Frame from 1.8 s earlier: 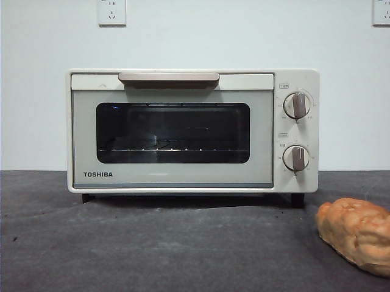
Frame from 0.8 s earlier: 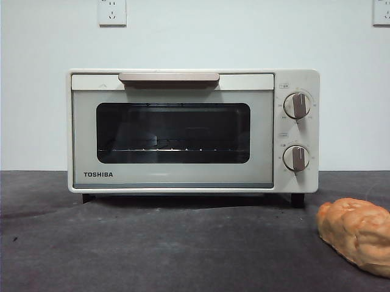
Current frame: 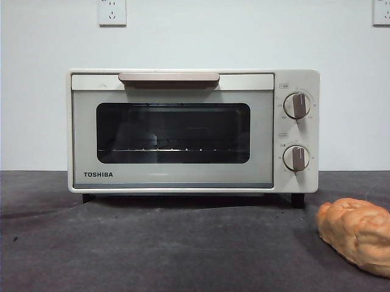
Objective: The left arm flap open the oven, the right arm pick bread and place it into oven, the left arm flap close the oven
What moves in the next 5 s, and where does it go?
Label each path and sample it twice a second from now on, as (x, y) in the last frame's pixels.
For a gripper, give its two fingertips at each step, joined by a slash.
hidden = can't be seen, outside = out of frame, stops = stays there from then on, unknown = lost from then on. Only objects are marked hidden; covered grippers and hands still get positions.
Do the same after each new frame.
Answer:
golden bread loaf: (358, 236) (358, 236) (358, 236) (359, 236) (358, 214) (360, 127) (364, 50) (364, 34) (364, 35) (364, 35) (357, 35)
oven door with glass window and brown handle: (173, 130) (173, 130) (173, 130) (173, 130) (173, 130) (173, 130) (173, 130) (173, 130) (169, 137) (165, 170) (164, 206)
left gripper: outside outside outside outside outside (103, 19)/(107, 14) (134, 49)/(138, 44) (157, 72)/(162, 68) (163, 97)/(169, 94) (169, 115)/(176, 110) (122, 87)/(128, 83)
right gripper: outside outside outside (327, 206)/(383, 208) (327, 214)/(374, 204) (334, 129)/(374, 120) (343, 53)/(380, 48) (346, 36)/(381, 33) (346, 37)/(381, 33) (346, 37)/(381, 33) (332, 36)/(371, 37)

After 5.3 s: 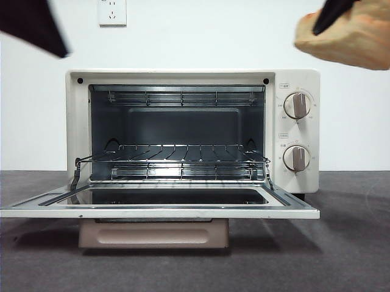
golden bread loaf: (349, 35) (231, 71) (221, 132) (222, 142) stops
left gripper: (62, 57)/(67, 53) outside outside outside outside outside (8, 69)/(12, 65) (7, 126)/(11, 122) (9, 193)/(12, 188) (25, 220)/(29, 214) (33, 224)/(38, 217)
right gripper: (316, 34)/(360, 41) (204, 62)/(245, 80) (207, 121)/(241, 132) (200, 127)/(248, 140) (200, 85)/(250, 112) (234, 28)/(283, 66) (287, 2)/(334, 35) (306, 0)/(352, 25) (312, 0)/(357, 27) stops

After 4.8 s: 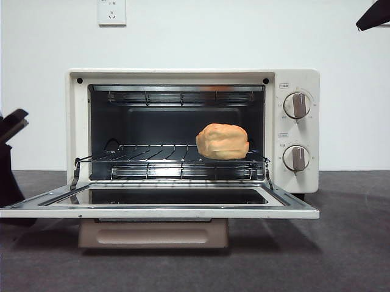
golden bread loaf: (222, 142) (224, 141) (225, 131) (222, 128) (221, 134) stops
oven door with glass window and brown handle: (164, 205) (166, 202) (169, 161) (171, 136) (173, 130) stops
left gripper: (31, 225)/(36, 219) (35, 222)/(40, 215) (54, 192)/(59, 184) (64, 149)/(68, 143) (69, 128)/(72, 122) (66, 114)/(69, 108) (49, 67)/(53, 61) (22, 5)/(26, 1) outside outside outside
right gripper: (312, 0)/(357, 27) (312, 0)/(357, 26) (312, 0)/(356, 26) (312, 0)/(356, 26) (312, 0)/(356, 26) (312, 0)/(356, 26) (311, 0)/(355, 23) (313, 0)/(358, 23) (301, 0)/(345, 9) outside outside

